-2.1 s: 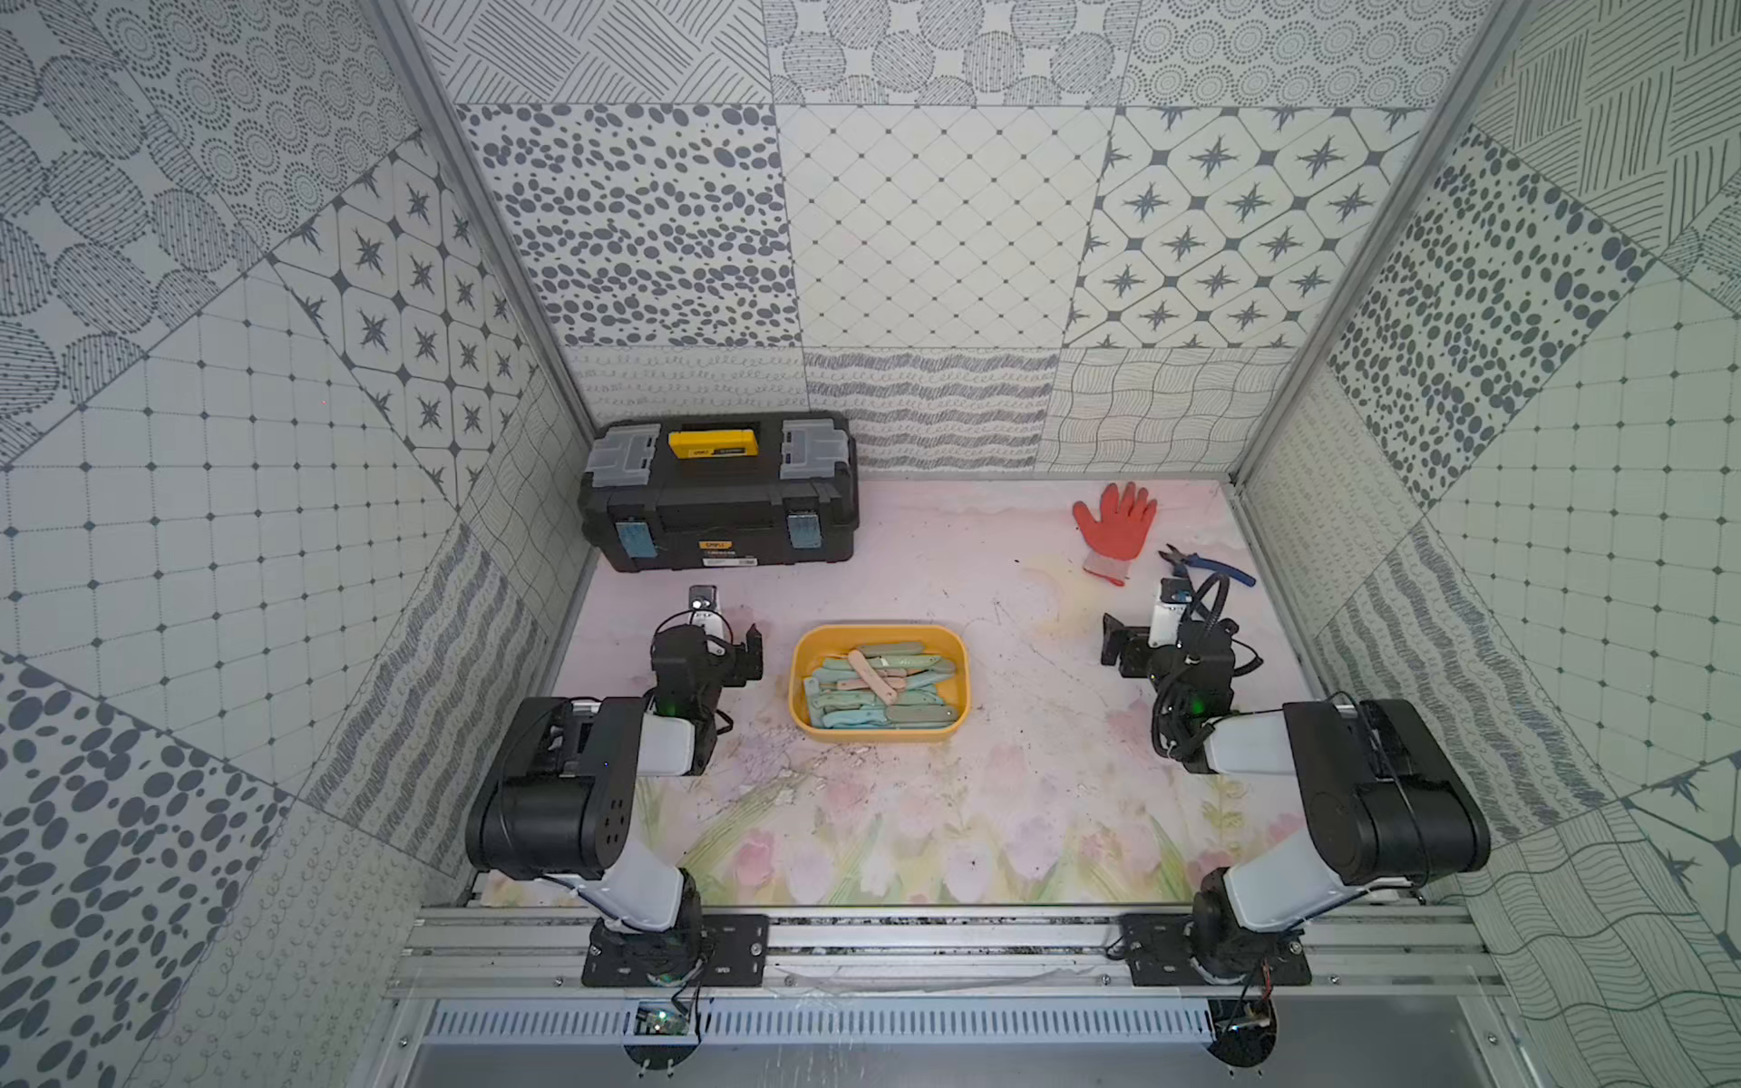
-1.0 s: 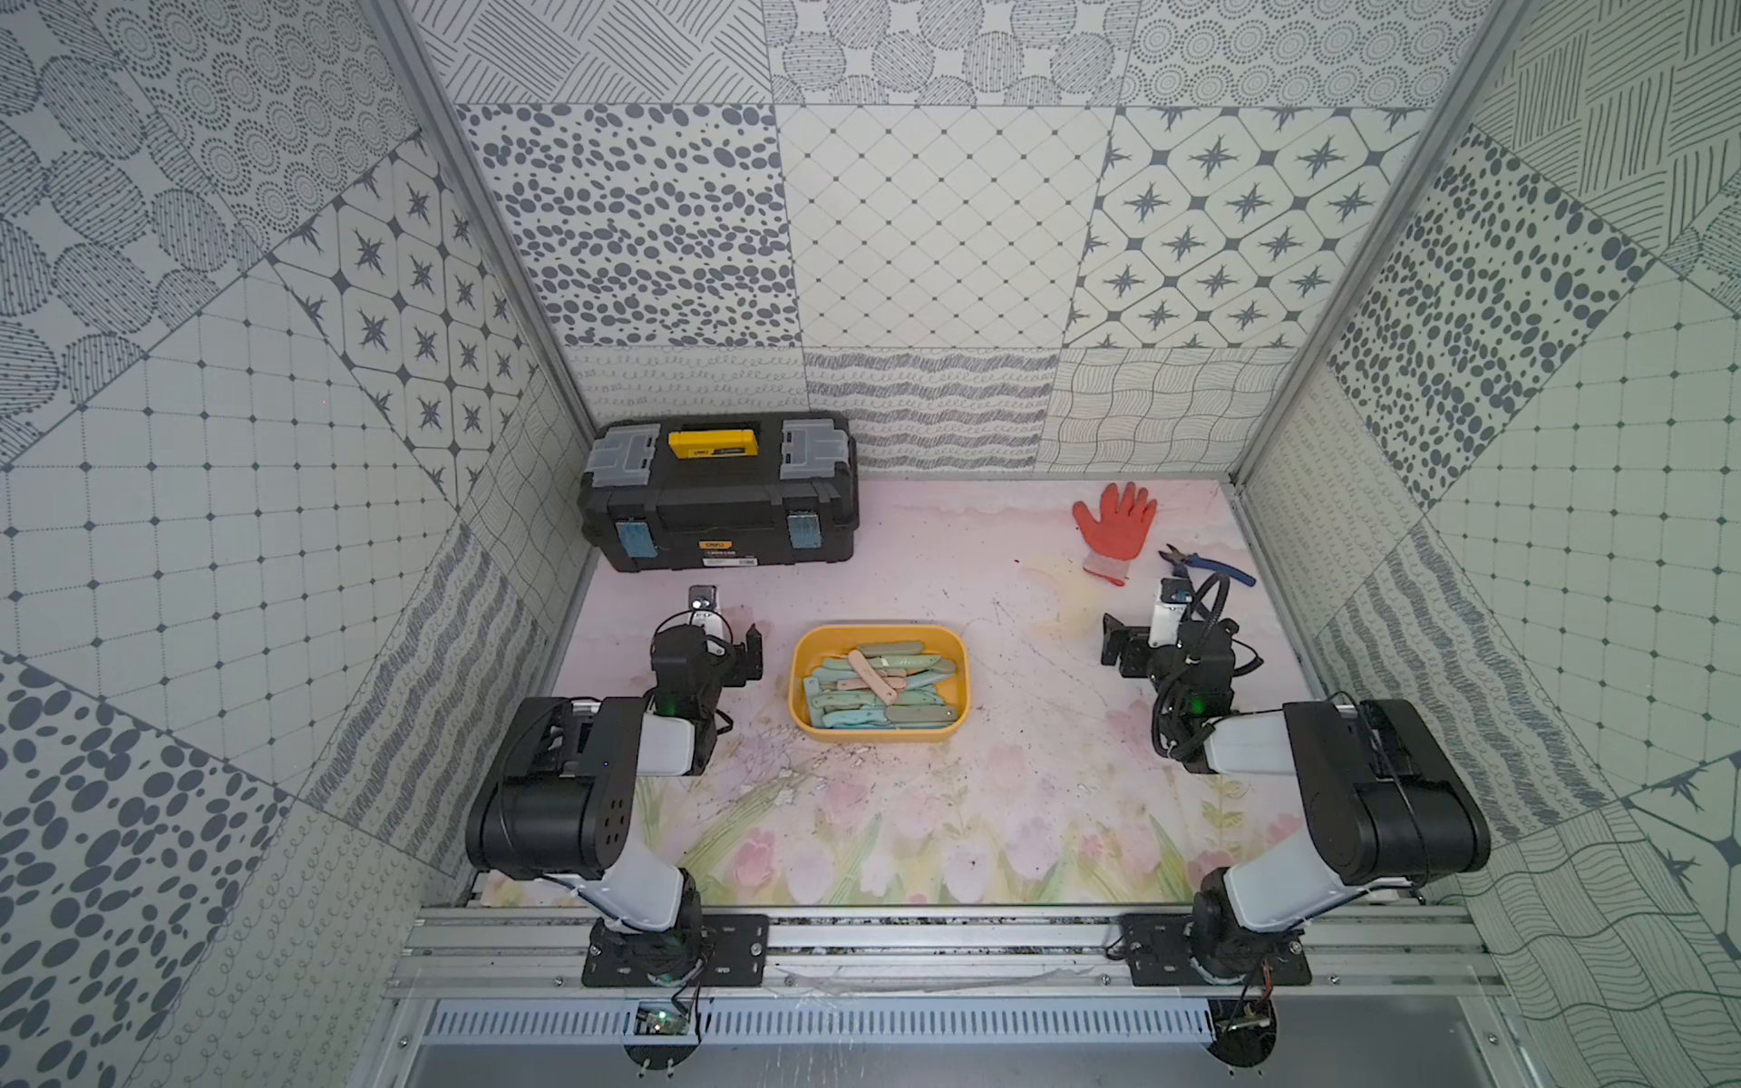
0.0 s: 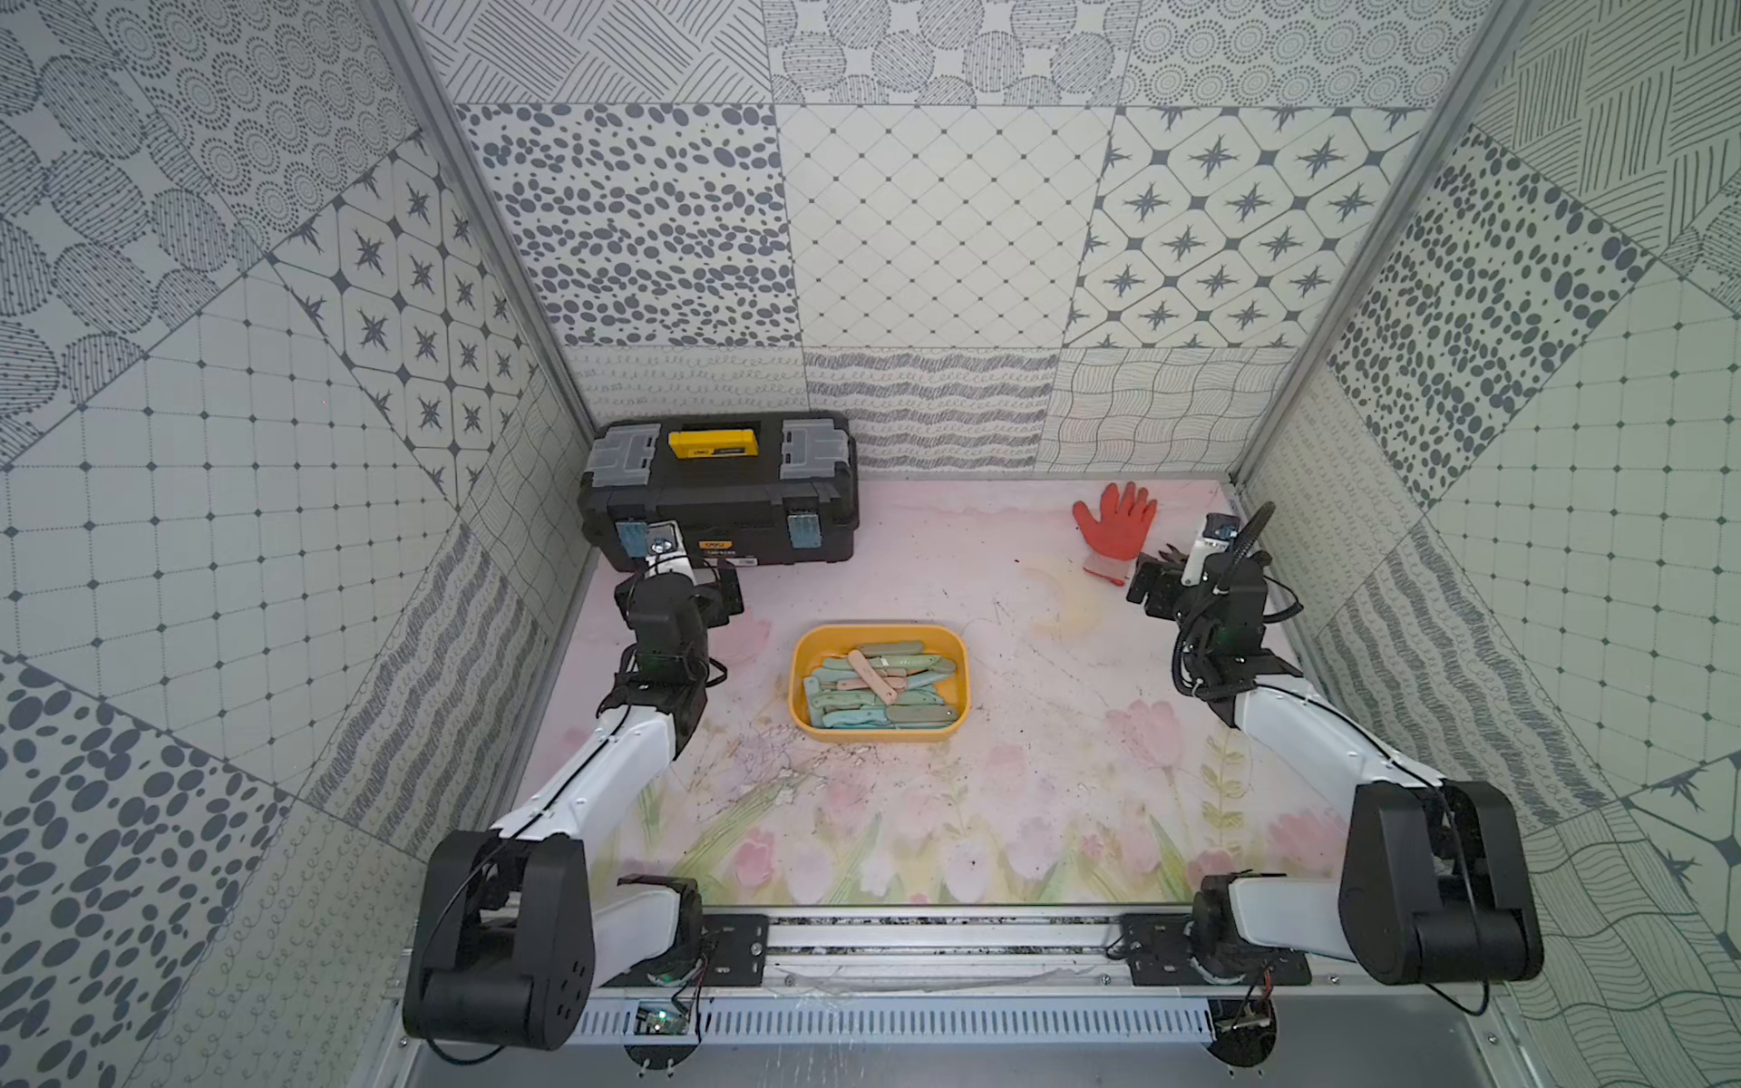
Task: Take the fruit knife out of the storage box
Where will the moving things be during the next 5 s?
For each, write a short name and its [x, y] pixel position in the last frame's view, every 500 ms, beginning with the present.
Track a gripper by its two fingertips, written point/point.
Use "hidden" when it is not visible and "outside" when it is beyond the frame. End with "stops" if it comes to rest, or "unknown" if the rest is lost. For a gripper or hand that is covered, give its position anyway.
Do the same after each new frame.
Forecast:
pink folding knife: [870, 675] [870, 675] [870, 675] [870, 675] [870, 675] [870, 675] [870, 675] [872, 669] [875, 660] [907, 641] [987, 635]
left gripper: [732, 566]/[713, 568] [734, 564]/[717, 545] [751, 585]/[740, 549] [769, 637]/[761, 599] [779, 667]/[770, 628] [780, 675]/[772, 635] [778, 680]/[770, 642] [788, 685]/[781, 646] [800, 692]/[794, 654] stops
right gripper: [1129, 582]/[1142, 555] [1051, 584]/[1049, 549] [971, 620]/[952, 585] [895, 669]/[869, 636] [871, 690]/[842, 658] [867, 695]/[839, 664] [865, 696]/[841, 669] [865, 684]/[847, 662] [870, 672]/[853, 650] [899, 654]/[884, 629] [979, 644]/[972, 617]

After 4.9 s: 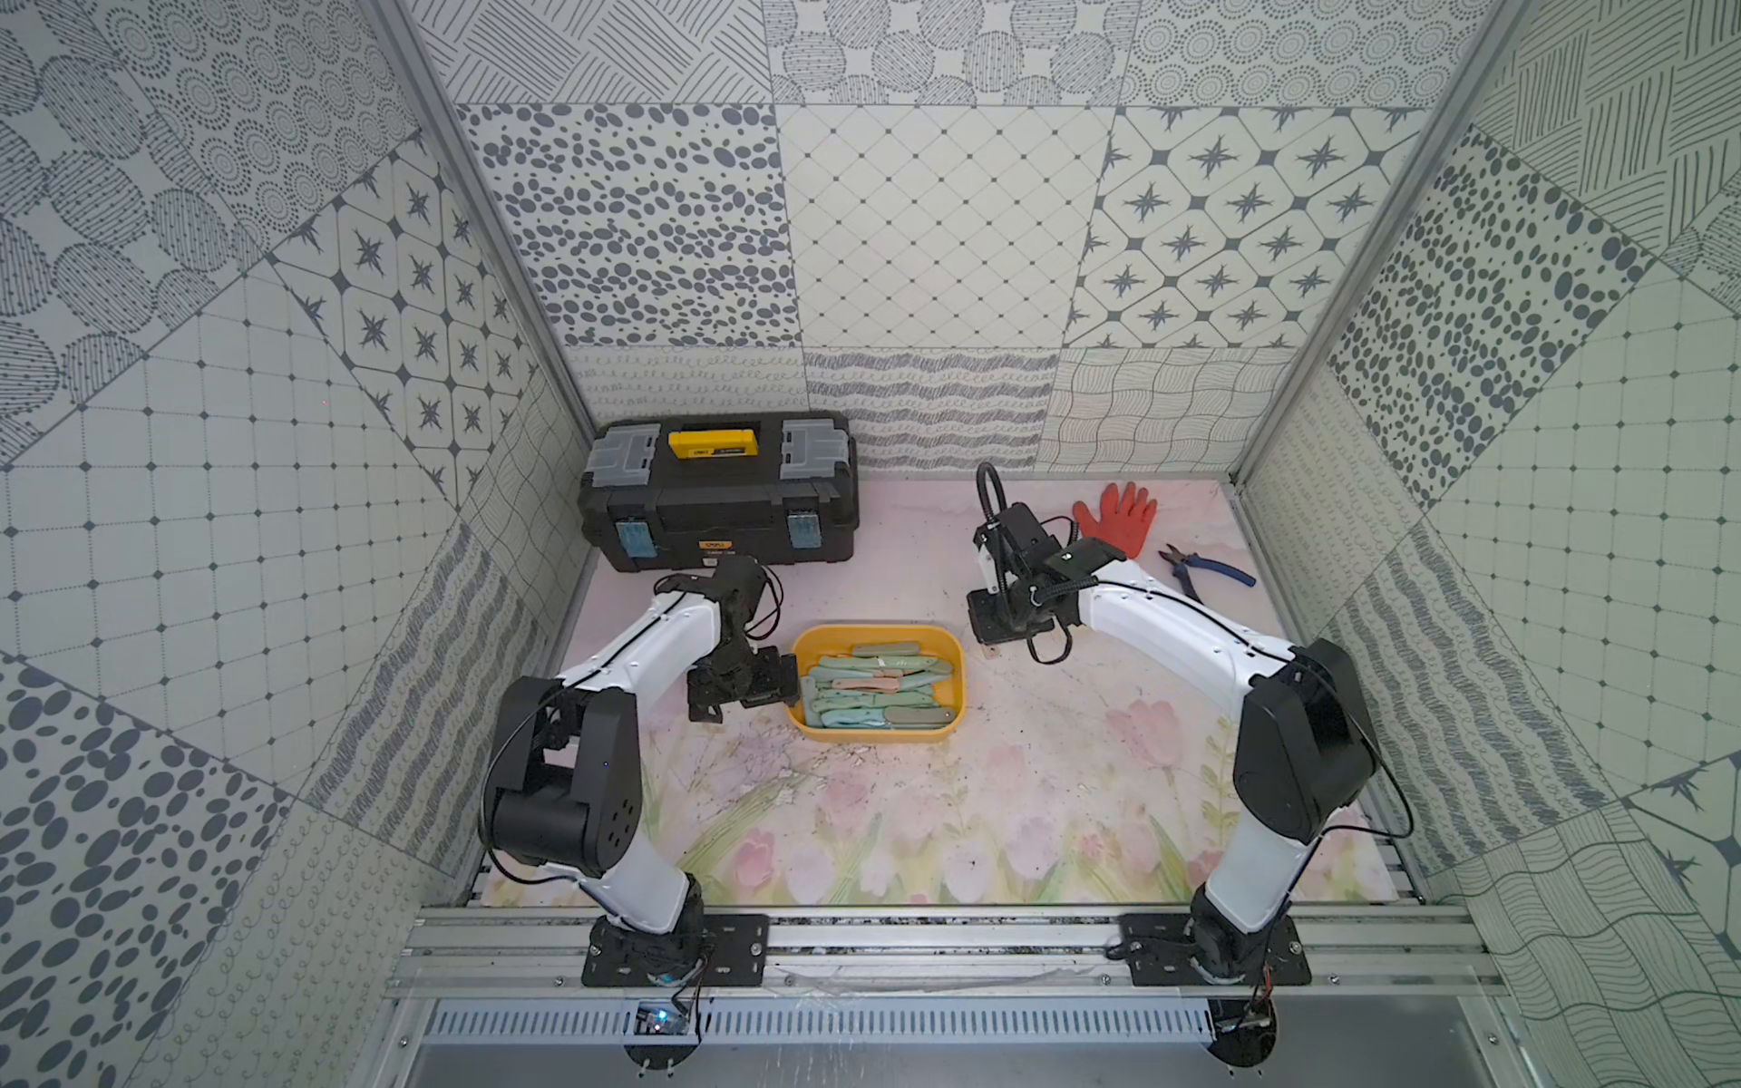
pink folding knife: [987, 628] [985, 664] stops
right gripper: [979, 636]/[971, 609] [979, 672]/[974, 647] [982, 679]/[976, 654] [982, 676]/[978, 646] [965, 672]/[957, 641] [921, 678]/[901, 651] [889, 686]/[862, 662] stops

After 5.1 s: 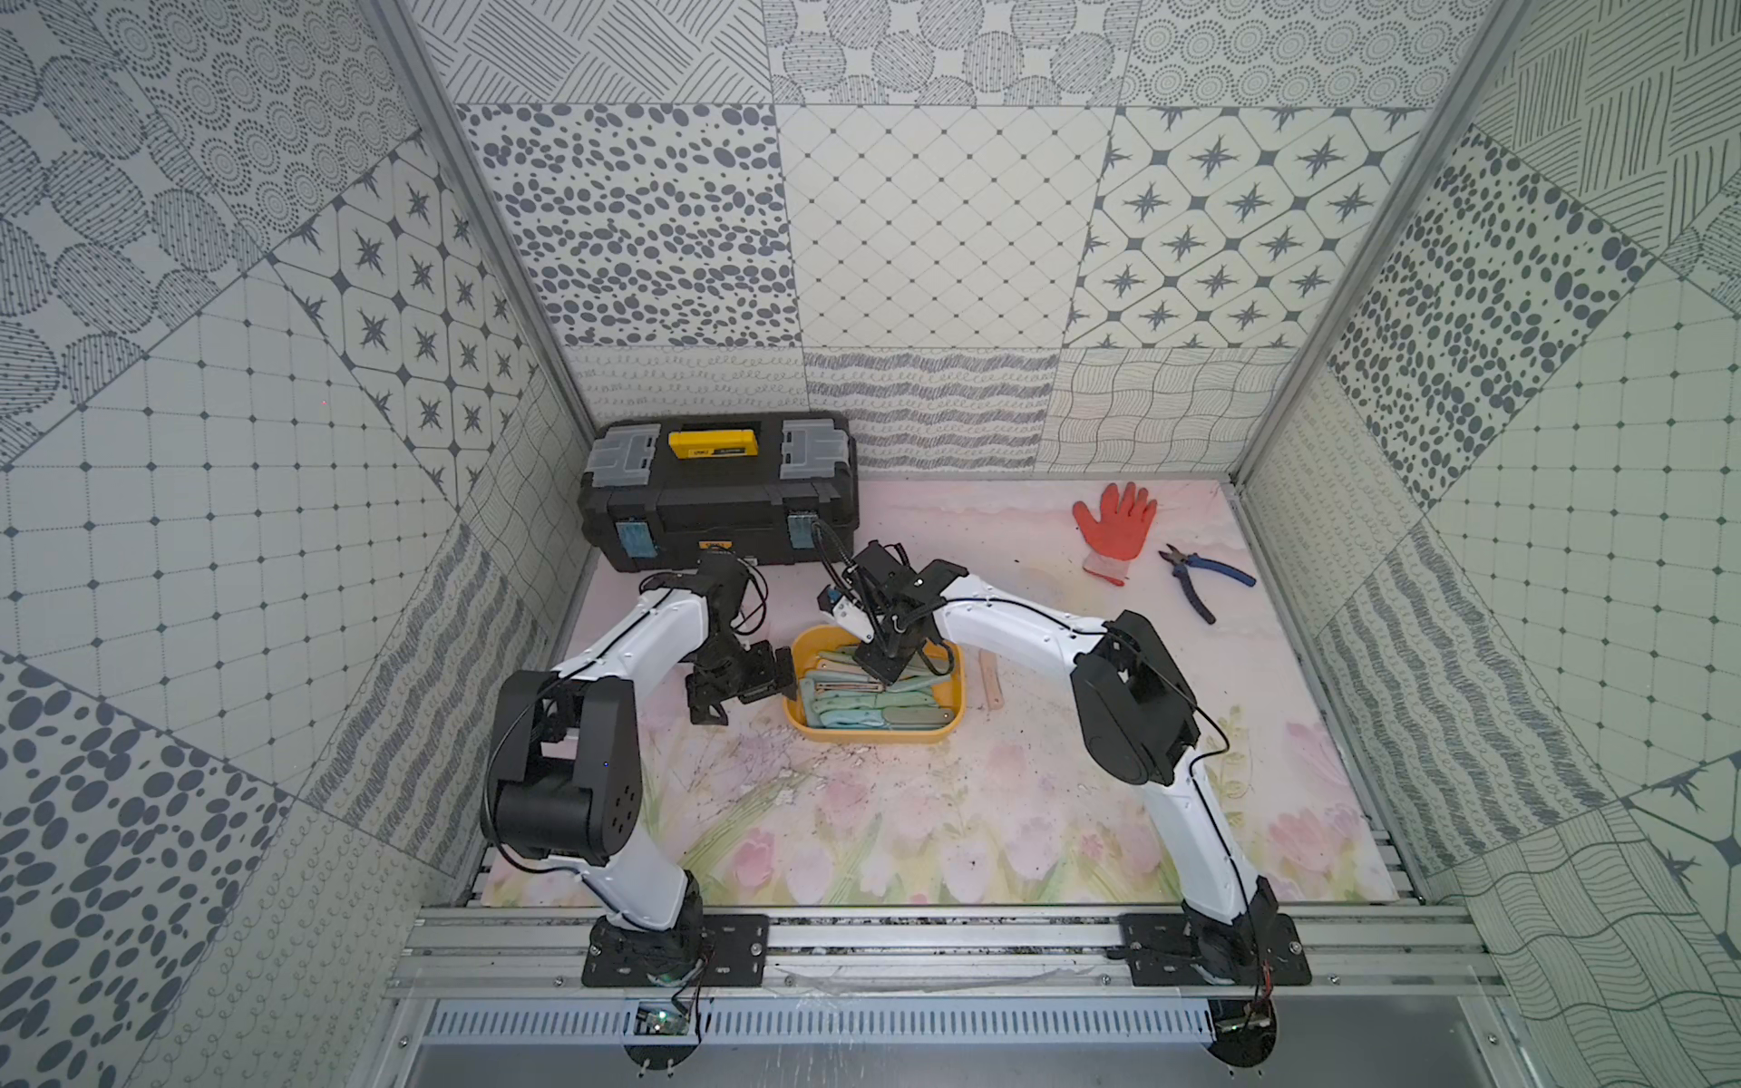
long green fruit knife: [876, 666] [876, 666] [876, 667] [876, 667] [876, 657] [887, 656] [955, 609] [1023, 642] [1011, 664] stops
right gripper: [881, 683]/[860, 661] [884, 683]/[862, 664] [884, 683]/[862, 664] [884, 683]/[863, 664] [886, 674]/[867, 655] [895, 675]/[876, 656] [969, 628]/[955, 609] [1028, 645]/[1023, 634] [1017, 667]/[1011, 656] [1016, 676]/[1012, 662] [1021, 656]/[1016, 640]

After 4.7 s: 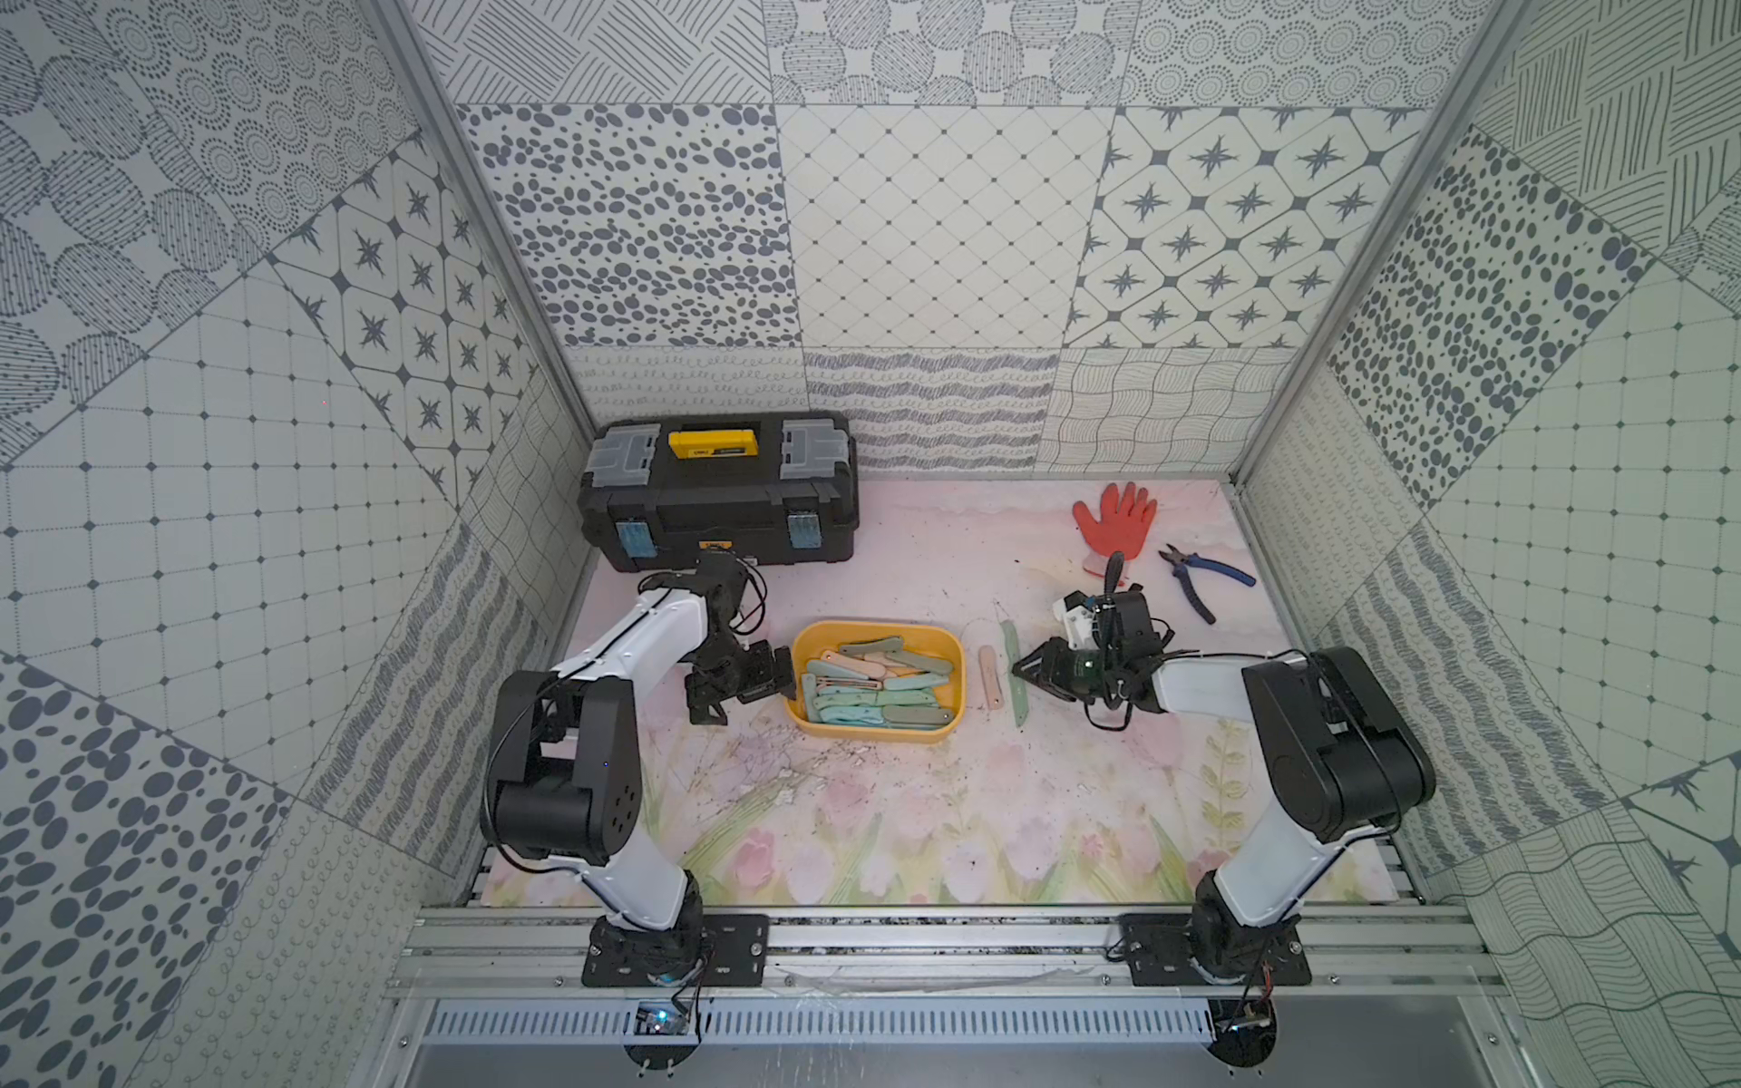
olive folding knife: [919, 661] [919, 661] [919, 661] [919, 661] hidden hidden hidden hidden hidden [933, 644] [981, 629]
right gripper: [1017, 677]/[1015, 661] [1023, 642]/[1017, 626] [955, 657]/[938, 637] [924, 675]/[901, 650] [919, 684]/[894, 656] [914, 684]/[891, 658] [911, 682]/[889, 661] [909, 680]/[889, 661] [913, 672]/[894, 652] [932, 658]/[915, 636] [977, 645]/[965, 620]

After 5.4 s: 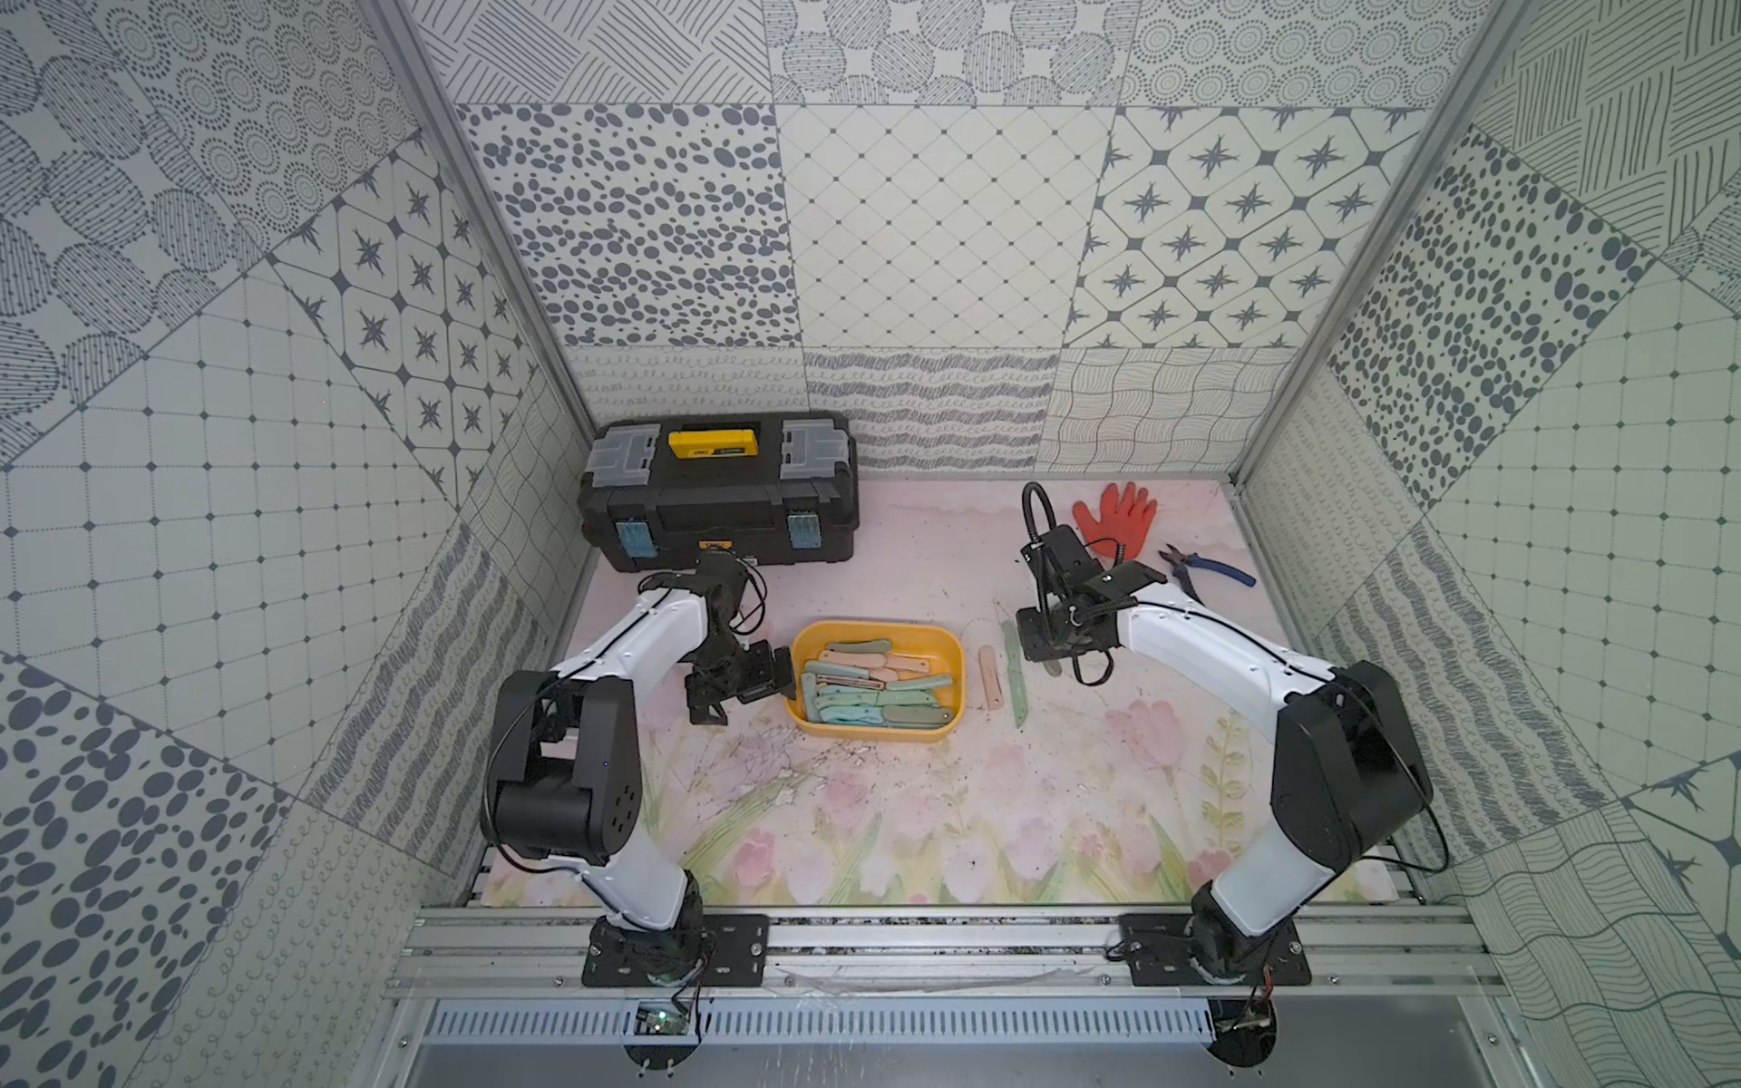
right gripper: [1031, 656]/[1026, 628] [1036, 675]/[1031, 647] [1033, 678]/[1027, 653] [1031, 677]/[1026, 649] [1016, 663]/[1007, 632] [945, 659]/[923, 633] [899, 688]/[868, 665] [895, 708]/[864, 687] stops

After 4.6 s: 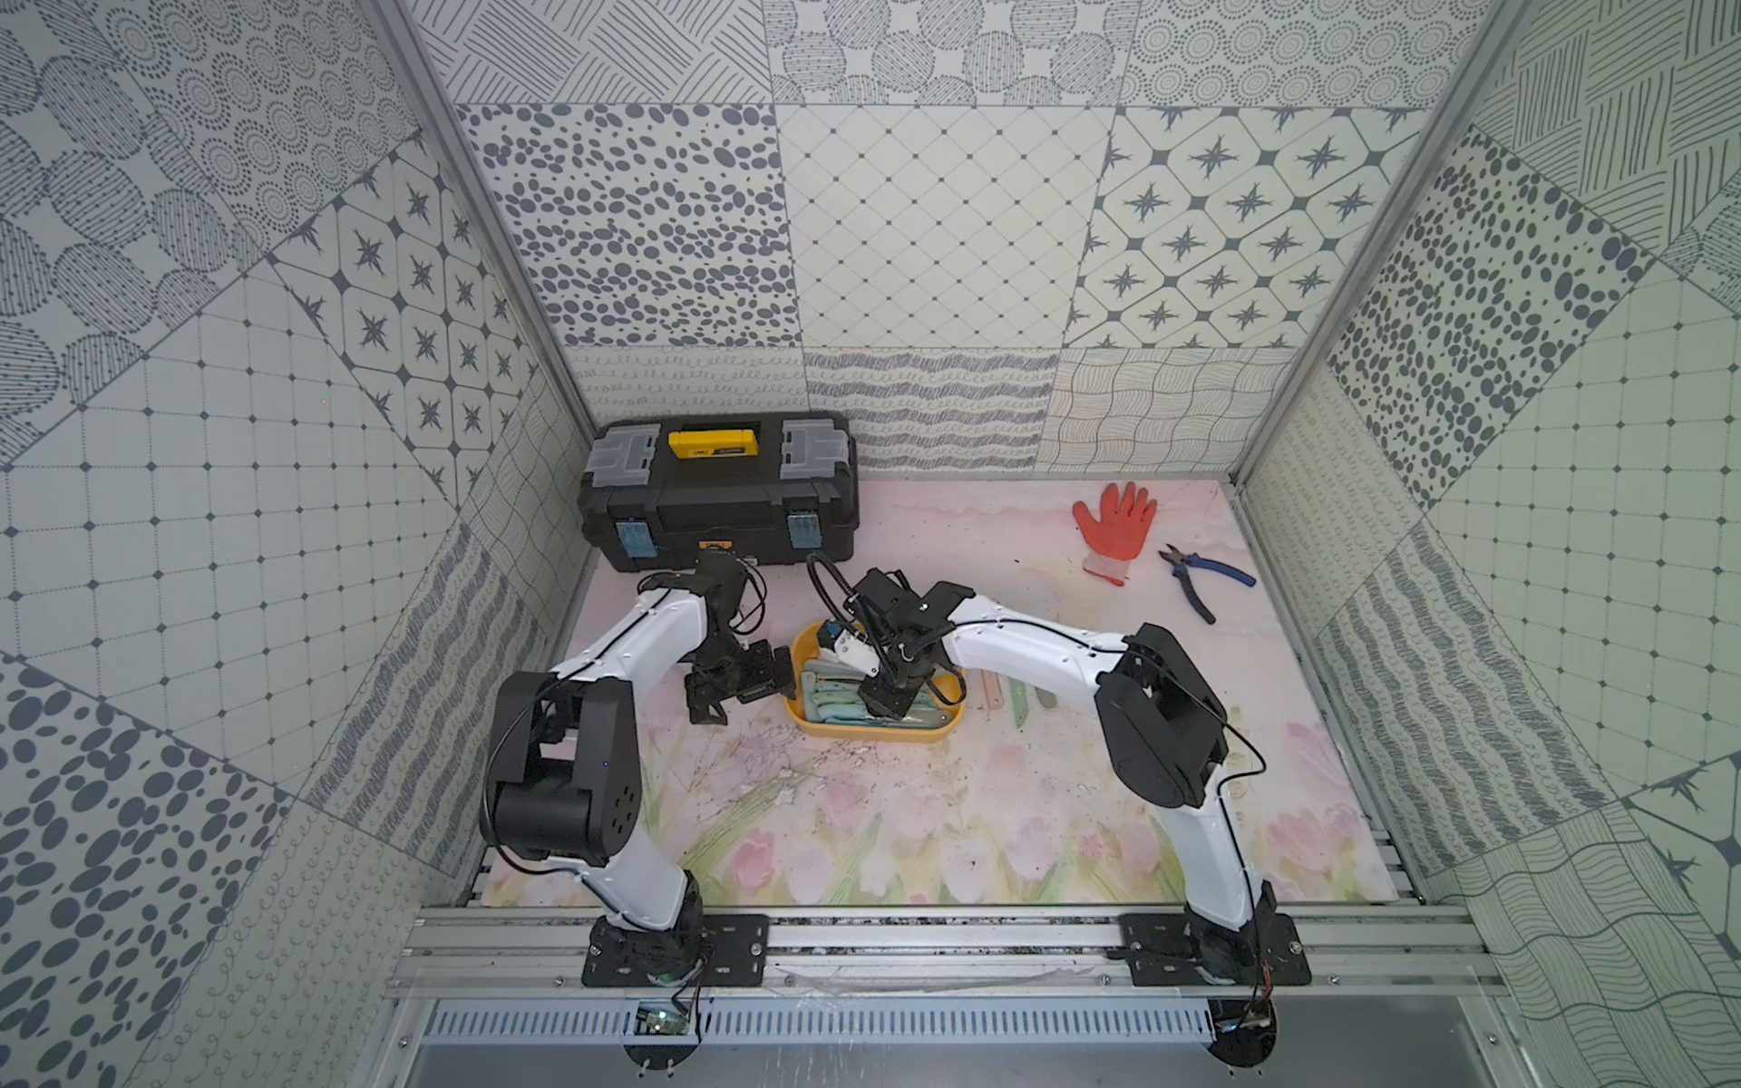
long green fruit knife: [879, 699] [873, 696] [873, 696] [873, 696] [872, 695] [870, 694] [870, 688] [870, 679] [885, 645] [941, 609] [1026, 607]
right gripper: [889, 718]/[862, 696] [884, 713]/[857, 691] [887, 710]/[860, 688] [889, 707]/[862, 686] [888, 709]/[862, 687] [887, 710]/[862, 688] [891, 707]/[868, 685] [898, 702]/[876, 680] [920, 670]/[902, 652] [965, 635]/[951, 621] [1039, 630]/[1031, 618]

